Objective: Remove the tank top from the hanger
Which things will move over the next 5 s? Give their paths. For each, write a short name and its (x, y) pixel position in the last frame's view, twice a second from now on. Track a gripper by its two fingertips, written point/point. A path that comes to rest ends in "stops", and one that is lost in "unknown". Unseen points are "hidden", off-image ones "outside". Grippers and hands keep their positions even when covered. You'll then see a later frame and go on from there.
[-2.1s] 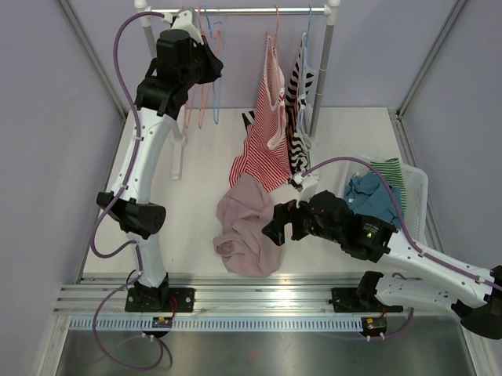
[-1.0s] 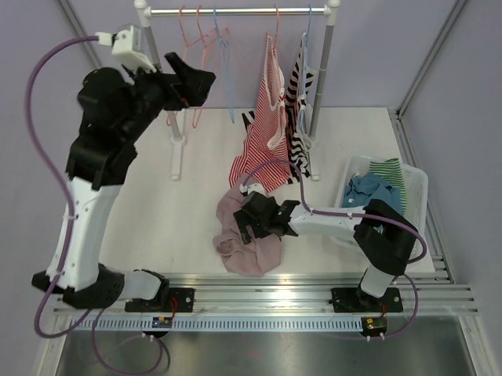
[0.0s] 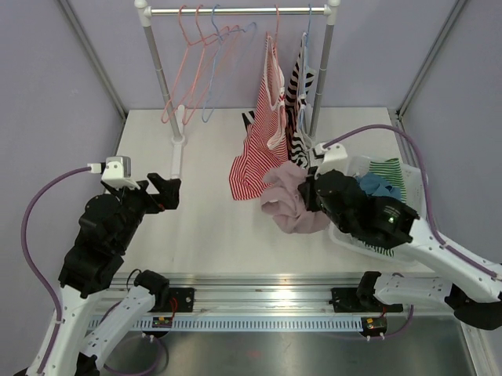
mauve tank top: (294, 199) (332, 207) (362, 213) (363, 211) (365, 209) stops
red and white striped tank top: (263, 136) (263, 136) (263, 136) (263, 136) (263, 136) (262, 136) (259, 132) (252, 126) (229, 160) (217, 216) (217, 223)
pink hanger: (275, 74) (275, 74) (275, 74) (275, 74) (275, 74) (272, 74) (258, 70) (241, 62) (216, 108) (193, 188) (194, 200)
robot's left gripper: (148, 181)/(178, 179) (152, 183)/(182, 181) (168, 150)/(196, 150) (235, 108)/(266, 110) (258, 72)/(289, 72) (259, 67)/(272, 67) (260, 62)/(260, 62) (244, 41)/(244, 41) (216, 104)/(216, 104) (197, 191)/(197, 191) (198, 199)/(198, 199)
robot's right gripper: (303, 186)/(305, 185) (381, 176)/(382, 176) (358, 187)/(386, 199) (347, 178)/(375, 187) (328, 197)/(350, 200) (327, 207)/(347, 206) (327, 209)/(347, 208) (329, 206)/(351, 205) (320, 178)/(337, 174) (251, 180)/(264, 176) (226, 178)/(244, 172)

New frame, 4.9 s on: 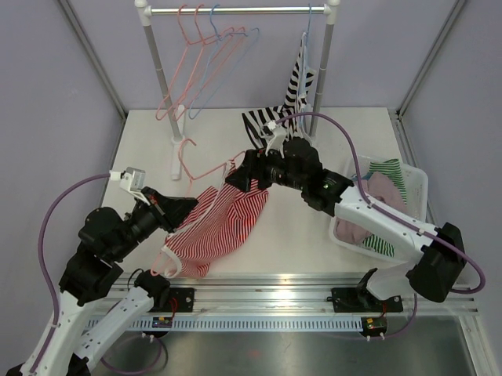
red and white striped tank top: (217, 222) (219, 223) (224, 217) (224, 213) (229, 201) (233, 199) (238, 217) (242, 233) stops
pink hanger: (194, 200) (195, 203) (196, 204) (209, 181) (231, 119) (229, 83) (219, 94) (214, 98) (222, 62) (228, 62) (232, 63)
robot's left gripper: (197, 199)/(197, 199) (199, 200)/(199, 200) (198, 204)/(198, 204) (211, 188)/(212, 188) (226, 132)/(226, 132) (226, 89)/(227, 89) (217, 88)/(218, 88) (215, 99)/(215, 99) (224, 58)/(224, 57) (235, 62)/(235, 62) (213, 77)/(239, 70)
robot's right gripper: (227, 179)/(245, 173) (230, 171)/(235, 169) (257, 162)/(257, 162) (262, 161)/(262, 161) (267, 167)/(268, 167) (286, 206)/(286, 206) (296, 220)/(297, 220) (272, 207)/(295, 201) (281, 207)/(303, 201) (278, 214)/(299, 207) (254, 227)/(277, 218)

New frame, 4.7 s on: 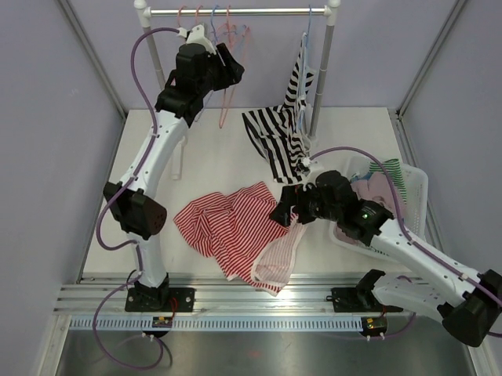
red and white striped tank top: (242, 233) (242, 233) (242, 233) (263, 220) (302, 201) (373, 180) (365, 197) stops
robot's left gripper: (226, 74)/(241, 69) (192, 95)/(218, 92) (145, 160)/(174, 159) (143, 195)/(174, 192) (144, 194)/(174, 192) (145, 194)/(175, 192) (144, 195)/(175, 192) (142, 186)/(173, 184) (174, 165)/(201, 162) (173, 179)/(202, 181) (174, 190)/(203, 195)
robot's right gripper: (271, 216)/(293, 210) (238, 223)/(261, 212) (231, 222)/(248, 213) (250, 214)/(250, 214) (317, 170)/(317, 170) (412, 141)/(413, 141) (380, 205)/(381, 205) (372, 204)/(386, 211) (379, 162)/(408, 178) (315, 97)/(340, 104) (301, 82)/(318, 82)

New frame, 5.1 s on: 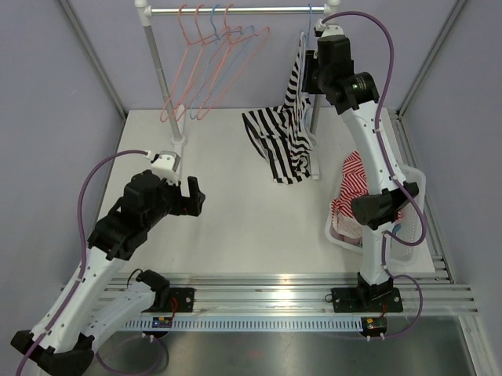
black and white striped tank top: (285, 128) (285, 127) (287, 119) (291, 151) (294, 197) (284, 205) (274, 207) (264, 206) (268, 224) (259, 232) (254, 234)
blue hanger: (305, 74) (307, 72) (311, 60) (304, 100) (304, 143) (299, 150) (292, 158) (284, 168) (290, 119) (306, 85) (313, 60)
robot's left gripper: (175, 191)/(204, 196) (177, 191)/(206, 196) (177, 191)/(206, 196) (174, 161)/(204, 165) (211, 130)/(241, 140) (237, 116)/(252, 123) (228, 121)/(228, 121) (197, 134)/(197, 134) (238, 180)/(238, 180) (210, 190)/(217, 191) (178, 187)/(208, 192)
robot's right gripper: (304, 82)/(313, 82) (308, 81)/(308, 81) (309, 70)/(309, 70) (308, 116)/(308, 115) (313, 164)/(313, 164) (309, 172)/(309, 172) (307, 179)/(307, 179) (308, 198)/(308, 198) (292, 151)/(292, 150) (314, 110)/(314, 110) (307, 67)/(307, 67)

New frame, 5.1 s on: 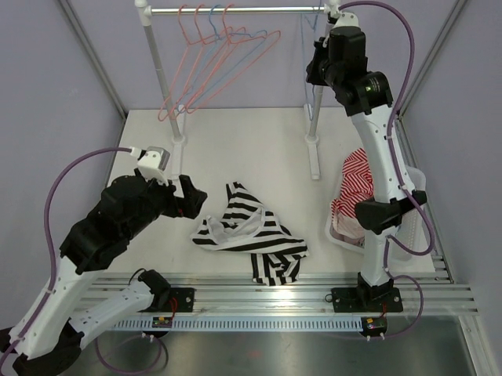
black and white striped tank top: (254, 235) (254, 235) (254, 235) (254, 235) (260, 235) (290, 212) (358, 186) (376, 195) (370, 192) stops
robot's left gripper: (177, 187)/(206, 194) (182, 193)/(211, 199) (214, 201)/(241, 208) (246, 224)/(270, 235) (258, 235)/(259, 235) (289, 192)/(290, 192) (375, 159)/(376, 159) (371, 200)/(372, 200) (359, 188)/(382, 200) (314, 161)/(343, 172) (178, 154)/(212, 151)
robot's right gripper: (310, 69)/(310, 69) (309, 85)/(313, 85) (311, 111)/(341, 111) (330, 170)/(356, 159) (335, 190)/(358, 174) (372, 180)/(404, 172) (410, 183)/(444, 178) (395, 193)/(428, 188) (388, 192)/(420, 188) (384, 180)/(419, 180) (369, 184)/(405, 187)

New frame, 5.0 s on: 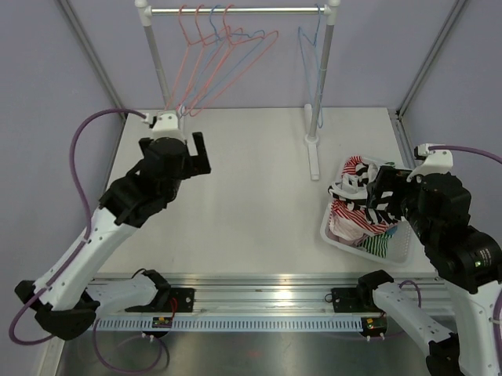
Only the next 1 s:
robot's left gripper: (170, 156)/(204, 153) (110, 194)/(148, 188) (104, 205)/(142, 200)
robot's right gripper: (369, 184)/(406, 187) (380, 194)/(417, 198) (381, 198)/(418, 201)

